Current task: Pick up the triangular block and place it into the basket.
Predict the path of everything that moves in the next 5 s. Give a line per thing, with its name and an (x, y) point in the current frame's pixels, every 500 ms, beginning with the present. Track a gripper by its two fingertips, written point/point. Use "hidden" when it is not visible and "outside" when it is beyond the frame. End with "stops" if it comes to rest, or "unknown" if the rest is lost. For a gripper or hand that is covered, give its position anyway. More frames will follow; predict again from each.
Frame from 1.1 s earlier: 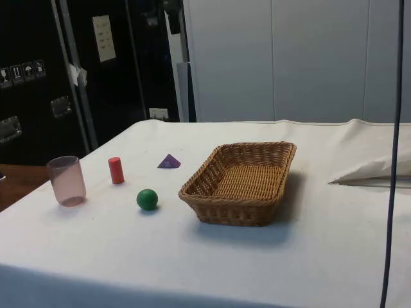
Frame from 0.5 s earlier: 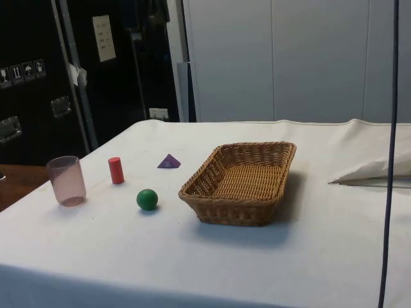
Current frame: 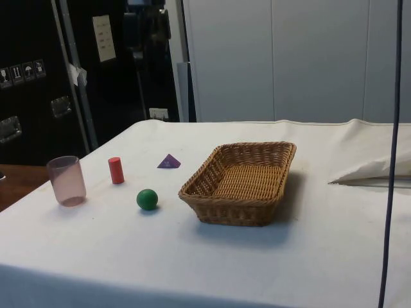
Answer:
purple triangular block: (169, 162) (169, 162) (169, 162) (169, 162) (169, 162) (169, 162) (169, 162) (169, 162) (169, 159) (169, 156) (169, 143)
robot gripper: (142, 72)/(160, 62) (146, 90)/(163, 80) (150, 109)/(166, 98) (153, 128)/(170, 116) (155, 141)/(171, 127) (156, 151)/(171, 137) (161, 156)/(174, 142) (164, 162)/(177, 147) (166, 160)/(175, 148) (167, 156)/(173, 149) (166, 143)/(171, 138)

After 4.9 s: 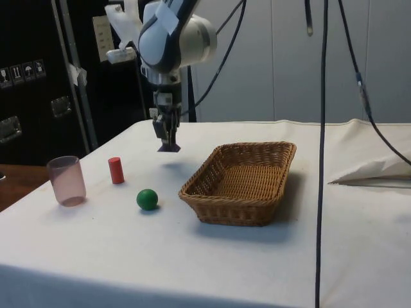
purple triangular block: (169, 146) (168, 128) (173, 118) (188, 121) (202, 123) (216, 126) (227, 136) (240, 156) (250, 172) (256, 178) (256, 178)
robot gripper: (166, 147)/(171, 141) (165, 129)/(170, 124) (171, 118)/(176, 114) (186, 121)/(190, 116) (201, 123)/(204, 118) (216, 126)/(218, 121) (227, 136)/(229, 130) (239, 157)/(241, 151) (249, 174)/(250, 166) (253, 183)/(256, 171) (250, 180)/(254, 164)

